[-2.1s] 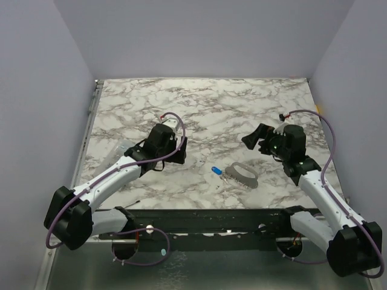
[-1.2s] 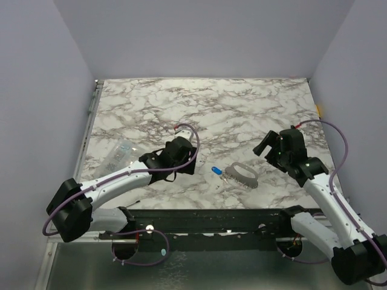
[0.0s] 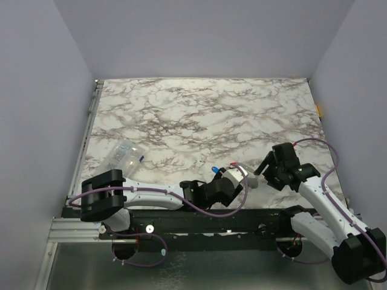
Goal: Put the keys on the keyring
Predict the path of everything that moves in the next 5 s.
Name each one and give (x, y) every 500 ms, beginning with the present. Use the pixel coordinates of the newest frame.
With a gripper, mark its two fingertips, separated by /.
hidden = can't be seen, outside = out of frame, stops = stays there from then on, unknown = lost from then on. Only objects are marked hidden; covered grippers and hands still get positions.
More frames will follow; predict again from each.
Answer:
grey metal keyring holder: (241, 175) (241, 175) (241, 175) (241, 175) (241, 175) (241, 175) (241, 175) (241, 175) (240, 175) (233, 175) (216, 174)
robot's left gripper: (226, 183)/(235, 192) (240, 188)/(244, 198) (243, 188)/(245, 198) (247, 187)/(249, 197) (249, 186)/(251, 194) (248, 183)/(250, 190) (247, 184)/(249, 189) (248, 185)/(249, 188) (248, 186)/(248, 186) (242, 181)/(242, 181) (226, 179)/(226, 179)
robot's right gripper: (256, 172)/(268, 183) (265, 162)/(277, 174) (267, 161)/(280, 174) (268, 161)/(281, 173) (268, 160)/(281, 173) (268, 160)/(281, 172) (268, 159)/(281, 172) (267, 159)/(281, 172) (267, 159)/(280, 171) (256, 150)/(270, 154) (236, 162)/(239, 152)

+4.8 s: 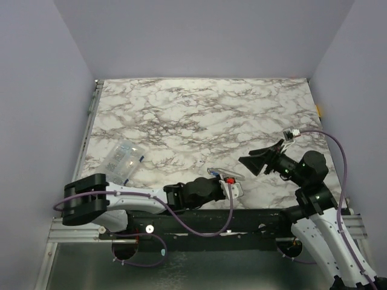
grey metal keyring holder: (226, 175) (204, 174) (198, 180) stops
robot's left gripper: (234, 180)/(234, 180) (211, 177)/(211, 177) (203, 185)/(203, 185) (204, 186)/(204, 186) (204, 185)/(204, 185) (204, 185)/(204, 185) stops
robot's right gripper: (240, 157)/(249, 152) (229, 167)/(229, 158) (210, 183)/(208, 176) (206, 187)/(204, 181) (205, 186)/(204, 181) (206, 184)/(205, 175) (206, 184)/(207, 172) (208, 181)/(208, 172) (206, 185)/(206, 176) (205, 184)/(205, 178) (205, 181)/(205, 181)

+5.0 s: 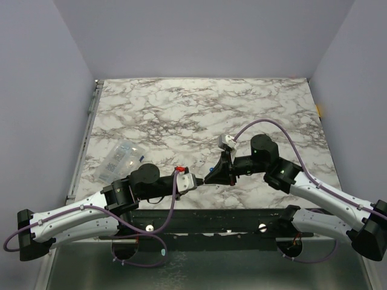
grey metal keyring holder: (199, 181) (199, 180) (198, 178) (198, 171) (198, 173) (198, 176) (198, 175) (196, 170) (193, 167) (189, 169) (190, 174)
robot's left gripper: (204, 182)/(204, 182) (204, 178)/(205, 182) (200, 164)/(205, 177) (191, 155)/(199, 175) (205, 163)/(209, 178) (207, 166)/(210, 174) (210, 172)/(211, 174) (209, 172)/(210, 174) (205, 170)/(205, 171) (200, 176)/(200, 178) (201, 183)/(201, 185)
robot's right gripper: (205, 181)/(205, 181) (208, 178)/(208, 178) (208, 174)/(208, 174) (210, 165)/(210, 165) (210, 168)/(210, 168) (210, 171)/(210, 171) (210, 172)/(210, 172) (210, 177)/(211, 169) (220, 170)/(224, 158) (222, 167)/(228, 158) (220, 166)/(231, 161)

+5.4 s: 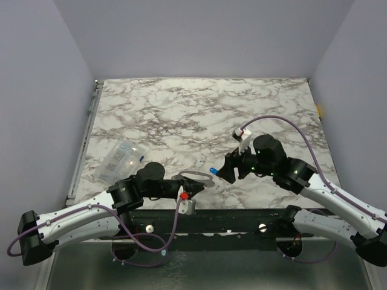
grey metal keyring holder: (194, 179) (195, 182) (195, 182) (196, 183) (197, 183) (197, 184) (196, 182) (195, 179) (195, 177) (194, 174) (191, 170)
robot's left gripper: (205, 187)/(205, 188) (206, 189)/(205, 190) (206, 189)/(206, 191) (206, 190)/(206, 192) (206, 190)/(206, 192) (205, 189)/(205, 191) (206, 185)/(205, 187) (206, 178)/(206, 183) (205, 176)/(205, 181) (205, 177)/(205, 178) (200, 175)/(200, 176)
robot's right gripper: (216, 173)/(226, 164) (215, 189)/(216, 176) (213, 189)/(213, 177) (209, 196)/(209, 183) (205, 194)/(205, 184) (203, 190)/(203, 188) (204, 184)/(204, 183) (204, 180)/(205, 179) (205, 180)/(205, 179) (205, 178)/(205, 178) (203, 188)/(207, 174)

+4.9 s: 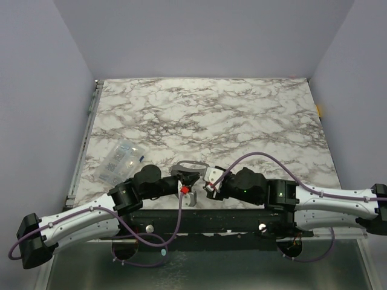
grey metal keyring holder: (191, 169) (190, 172) (191, 176) (193, 180) (193, 178) (195, 175) (196, 173) (197, 174) (196, 173) (194, 171) (190, 168)
robot's left gripper: (200, 175)/(200, 177) (201, 179)/(201, 180) (203, 185)/(203, 186) (203, 187)/(203, 188) (201, 168)/(201, 193) (200, 157)/(204, 180) (203, 164)/(205, 177) (205, 168)/(206, 176) (205, 178)/(205, 178) (203, 175)/(203, 175) (198, 174)/(198, 174)
robot's right gripper: (203, 186)/(207, 174) (201, 189)/(205, 173) (202, 183)/(204, 175) (203, 184)/(203, 183) (203, 177)/(203, 177) (204, 174)/(205, 174) (205, 174)/(205, 173) (204, 174)/(204, 174) (205, 177)/(205, 177) (202, 182)/(205, 171) (207, 181)/(214, 166)

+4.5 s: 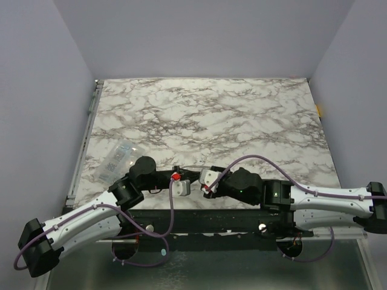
grey metal keyring holder: (194, 171) (190, 168) (185, 165) stops
robot's left gripper: (203, 175)/(203, 175) (198, 174)/(198, 174) (193, 174)/(193, 174) stops
robot's right gripper: (202, 183)/(205, 170) (207, 181)/(215, 165) (221, 159)/(236, 157) (220, 175)/(233, 176) (216, 178)/(225, 175) (215, 177)/(222, 173) (217, 174)/(220, 173) (220, 172)/(220, 172) (218, 161)/(218, 161) (215, 171)/(226, 167) (216, 175)/(225, 171)

